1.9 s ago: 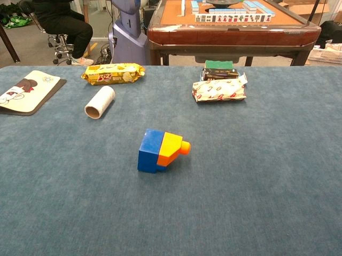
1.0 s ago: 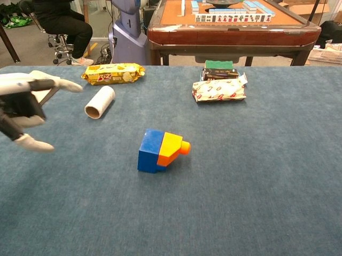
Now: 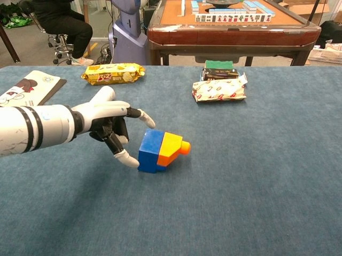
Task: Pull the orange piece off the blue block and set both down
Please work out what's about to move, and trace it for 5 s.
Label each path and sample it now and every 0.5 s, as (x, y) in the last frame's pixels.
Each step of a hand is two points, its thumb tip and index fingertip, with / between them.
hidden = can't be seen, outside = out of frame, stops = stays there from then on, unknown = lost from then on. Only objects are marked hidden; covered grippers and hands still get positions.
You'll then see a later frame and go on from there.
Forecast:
blue building block: (152, 151) (152, 151) (151, 151) (148, 144) (138, 128) (128, 111) (126, 101) (131, 91) (135, 78) (139, 71) (141, 72)
orange block piece: (172, 148) (172, 149) (172, 151) (169, 144) (160, 127) (150, 107) (148, 96) (153, 85) (156, 70) (160, 63) (163, 65)
left robot hand: (138, 165)/(154, 127) (143, 164)/(153, 131) (145, 163)/(151, 131) (144, 155)/(146, 124) (135, 138)/(134, 108) (125, 119)/(120, 92) (123, 108)/(117, 83) (128, 95)/(121, 74) (132, 80)/(123, 63) (136, 72)/(126, 57) (138, 74)/(129, 59)
right robot hand: outside outside outside (341, 102)/(332, 65) (326, 97)/(309, 58) (279, 91)/(258, 55) (231, 87)/(211, 55) (196, 83)/(179, 59) (186, 64)/(172, 44) (189, 59)/(180, 43) (186, 67)/(179, 52)

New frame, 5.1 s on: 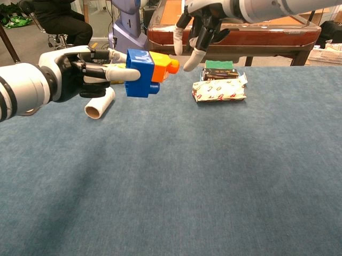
blue building block: (141, 73) (138, 74) (139, 75) (141, 77) (138, 78) (136, 81) (132, 85) (132, 99) (131, 118) (121, 134) (119, 138)
orange block piece: (164, 66) (160, 67) (161, 68) (162, 71) (160, 72) (160, 75) (168, 82) (190, 91) (195, 99) (171, 100) (160, 104)
left robot hand: (139, 75)/(129, 59) (136, 75)/(126, 59) (137, 77)/(128, 60) (139, 78)/(130, 62) (137, 79)/(127, 63) (135, 82)/(125, 66) (131, 86)/(122, 70) (130, 101)/(122, 84) (119, 117)/(116, 91) (81, 120)/(83, 77) outside
right robot hand: (185, 69)/(178, 54) (176, 76)/(169, 58) (172, 80)/(165, 60) (169, 83)/(162, 62) (168, 83)/(163, 64) (169, 85)/(164, 67) (178, 90)/(172, 72) (202, 97)/(195, 79) (228, 98)/(215, 72) (256, 83)/(230, 35) (316, 36)/(310, 14)

